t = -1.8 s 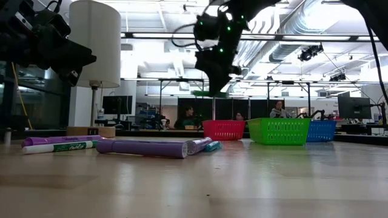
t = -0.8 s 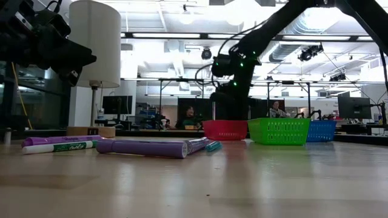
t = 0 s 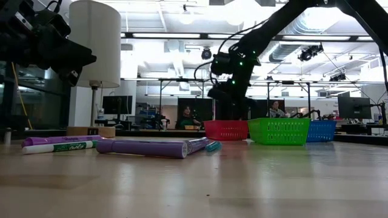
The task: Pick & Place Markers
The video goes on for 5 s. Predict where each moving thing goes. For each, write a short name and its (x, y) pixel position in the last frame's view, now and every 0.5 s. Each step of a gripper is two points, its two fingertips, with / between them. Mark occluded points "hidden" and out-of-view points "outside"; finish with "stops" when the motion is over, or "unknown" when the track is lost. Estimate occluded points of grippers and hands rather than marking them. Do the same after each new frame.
purple marker: (198, 145) (198, 145) (198, 145) (198, 145) (198, 145) (198, 145) (198, 145) (198, 145) (198, 145) (204, 146) (218, 147)
teal highlighter: (213, 146) (213, 146) (213, 146) (213, 146) (213, 146) (213, 146) (213, 146) (214, 146) (214, 146) (219, 147) (239, 148)
robot's right gripper: (221, 125)/(231, 126) (208, 100)/(215, 102) (206, 95)/(211, 99) (203, 99)/(193, 99) (195, 112)/(178, 107) (203, 123)/(182, 116) (206, 142)/(184, 132) (201, 141)/(179, 131) (204, 156)/(182, 146) (221, 164)/(198, 157) (237, 170)/(218, 166)

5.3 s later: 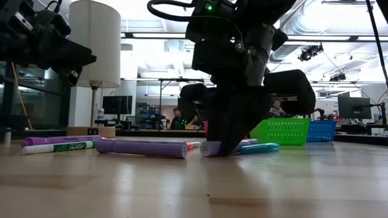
purple marker: (229, 147) (227, 147) (222, 129) (220, 103) hidden hidden hidden hidden hidden hidden hidden
robot's right gripper: (230, 169)/(221, 167) (209, 157)/(204, 156) (203, 137)/(200, 135) (202, 105)/(203, 104) (212, 108)/(214, 108) (216, 114)/(218, 115) (221, 128)/(224, 128) (220, 127)/(224, 127) (217, 127)/(224, 128) (214, 112)/(221, 113) (207, 76)/(212, 80)

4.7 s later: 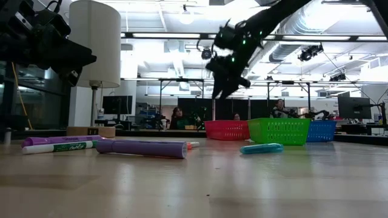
teal highlighter: (261, 148) (261, 148) (261, 148) (261, 148) (261, 148) (261, 148) (261, 148) (264, 149) (264, 149) (262, 116) (255, 97)
robot's right gripper: (212, 98)/(218, 100) (209, 70)/(211, 74) (224, 69)/(220, 72) (245, 89)/(235, 92) (263, 126)/(247, 126) (269, 148)/(253, 146) (269, 161)/(252, 157) (264, 161)/(260, 160) (264, 159)/(262, 158) (257, 117)/(256, 116) (251, 99)/(252, 99)

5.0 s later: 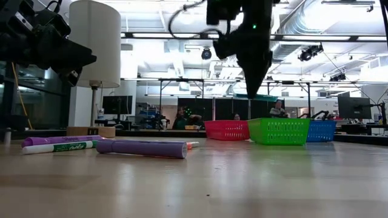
teal highlighter: (255, 97) (281, 114) hidden hidden hidden hidden hidden hidden hidden hidden hidden
robot's right gripper: (251, 99)/(252, 99) (278, 117)/(279, 117) (274, 127)/(275, 127) (269, 128)/(270, 128) (271, 128)/(275, 127) (274, 125)/(280, 124) (266, 107)/(271, 108) (244, 85)/(248, 88) (217, 68)/(220, 72) (194, 49)/(197, 54) (184, 74)/(187, 77)

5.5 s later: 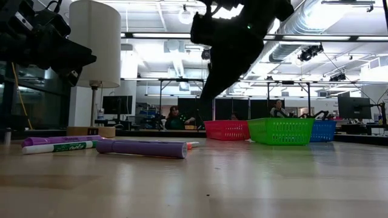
orange highlighter: (182, 147) (182, 147) (182, 147) (182, 147) (182, 147) (183, 147) (186, 147) (189, 148) stops
robot's right gripper: (199, 101)/(199, 103) (191, 108)/(186, 111) (180, 124)/(170, 123) (189, 136)/(176, 132) (188, 148)/(175, 143) (197, 156)/(183, 152) (196, 157)/(187, 153) (197, 162)/(191, 159) (196, 161)/(194, 160) (196, 161)/(195, 161) (200, 160)/(198, 160)

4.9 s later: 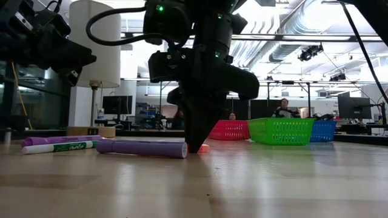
orange highlighter: (191, 148) (205, 140) (230, 124) (244, 114) (248, 108) (275, 107) hidden (283, 139) stops
robot's right gripper: (199, 161)/(197, 161) (220, 148)/(219, 148) (243, 120)/(243, 120) (254, 113)/(254, 113) (253, 111)/(254, 111) (280, 110)/(281, 109) (280, 130)/(285, 130) (272, 123)/(277, 123) (255, 104)/(257, 103) (240, 108)/(237, 108) (211, 113)/(203, 113)

